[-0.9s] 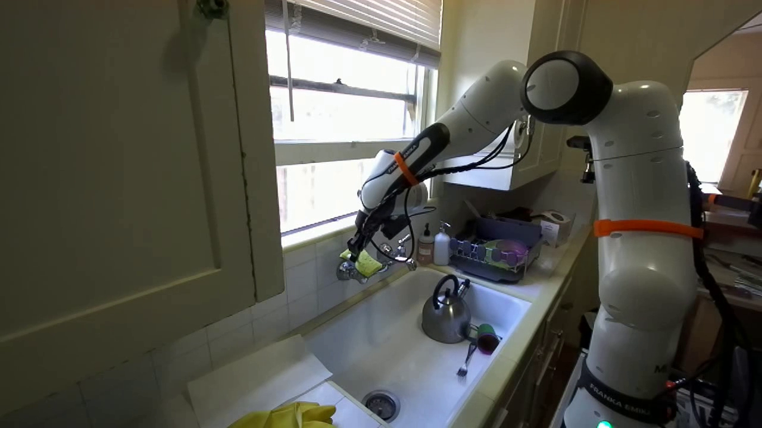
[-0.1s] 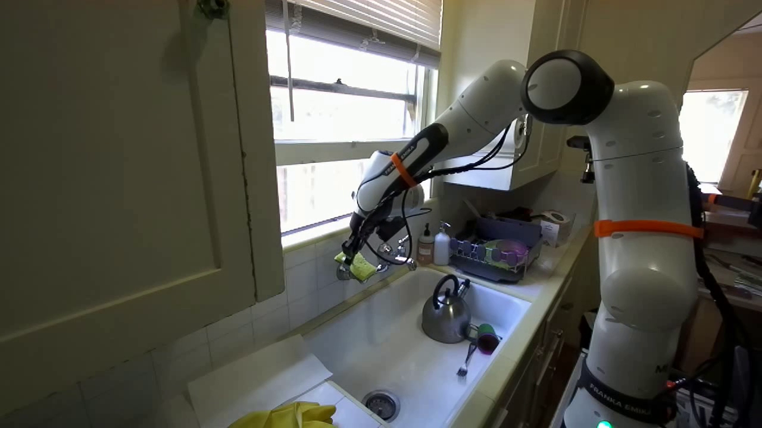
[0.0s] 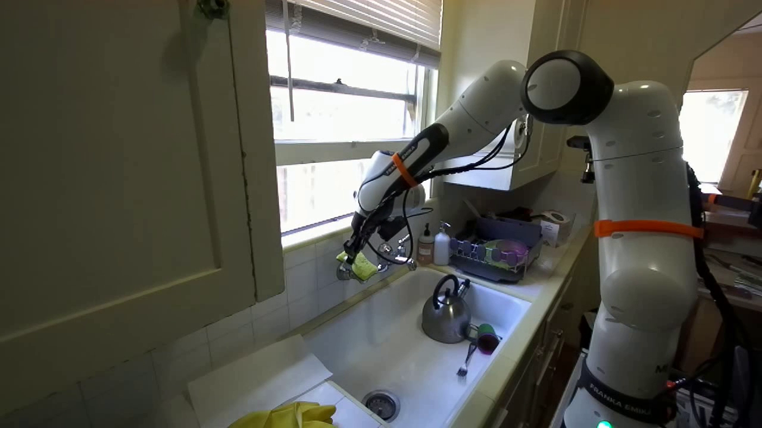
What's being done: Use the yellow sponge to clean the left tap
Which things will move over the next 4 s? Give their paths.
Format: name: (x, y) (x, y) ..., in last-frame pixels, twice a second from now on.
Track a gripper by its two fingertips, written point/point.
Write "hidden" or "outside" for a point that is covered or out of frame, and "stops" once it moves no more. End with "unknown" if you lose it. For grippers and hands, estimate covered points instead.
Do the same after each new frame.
yellow sponge with dark scouring pad: (357, 265) (368, 265) (378, 264) (388, 266) (391, 290) (393, 314) (392, 372) (387, 383) (387, 383)
gripper: (350, 262)/(350, 262) (364, 260)/(363, 261) (370, 259)/(369, 259) (382, 262)/(381, 262) (388, 269)/(388, 269) (394, 276)/(394, 277) (403, 275)/(400, 280) (407, 265)/(399, 278) (407, 262)/(397, 275)

